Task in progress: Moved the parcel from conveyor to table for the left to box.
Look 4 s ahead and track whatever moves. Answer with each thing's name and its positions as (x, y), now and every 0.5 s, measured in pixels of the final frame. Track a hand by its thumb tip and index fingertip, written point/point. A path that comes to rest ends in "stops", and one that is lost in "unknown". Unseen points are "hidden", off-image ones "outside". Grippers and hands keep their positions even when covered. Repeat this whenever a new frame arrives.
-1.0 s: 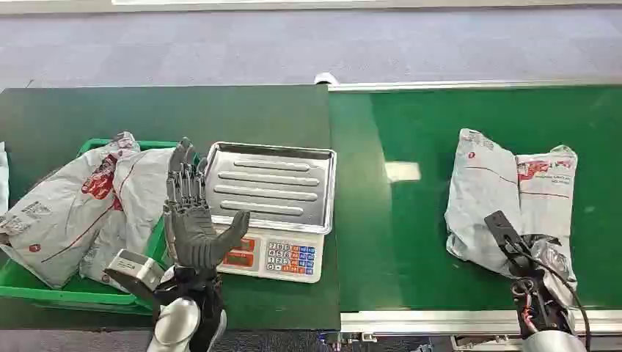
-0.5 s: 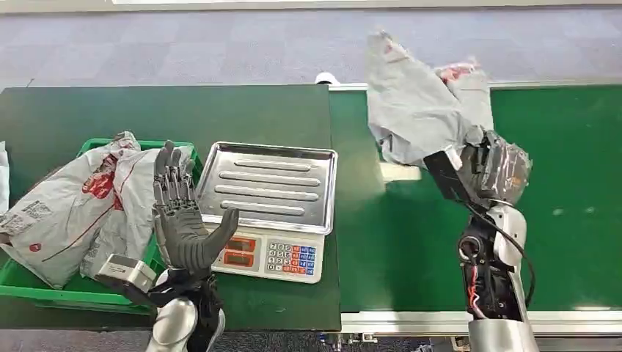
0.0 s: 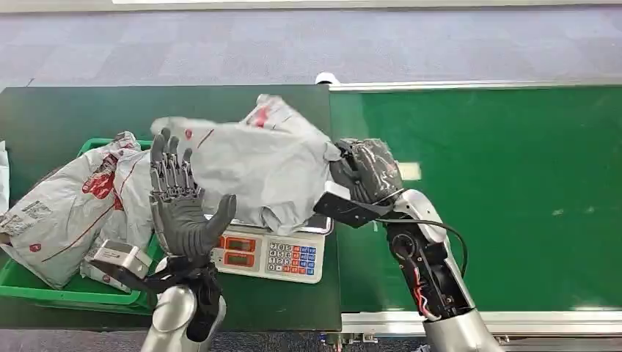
white plastic parcel with red print: (255, 163) (258, 196) (260, 201) (263, 200) (263, 199) (235, 162) (200, 155) (161, 171) (122, 186)
left robot hand: (229, 197)/(164, 130) (210, 189)/(143, 131) (264, 204)/(219, 137) (298, 215)/(283, 179) (301, 214)/(297, 196) (237, 183)/(230, 167) (179, 163)/(159, 158) (128, 154)/(87, 164) (76, 144)/(14, 170)
right robot hand: (332, 165)/(336, 145) (328, 182)/(332, 130) (345, 196)/(376, 116) (349, 199)/(396, 108) (348, 201)/(397, 104) (349, 197)/(401, 102) (346, 198)/(395, 105) (340, 202)/(383, 111) (334, 206)/(371, 117)

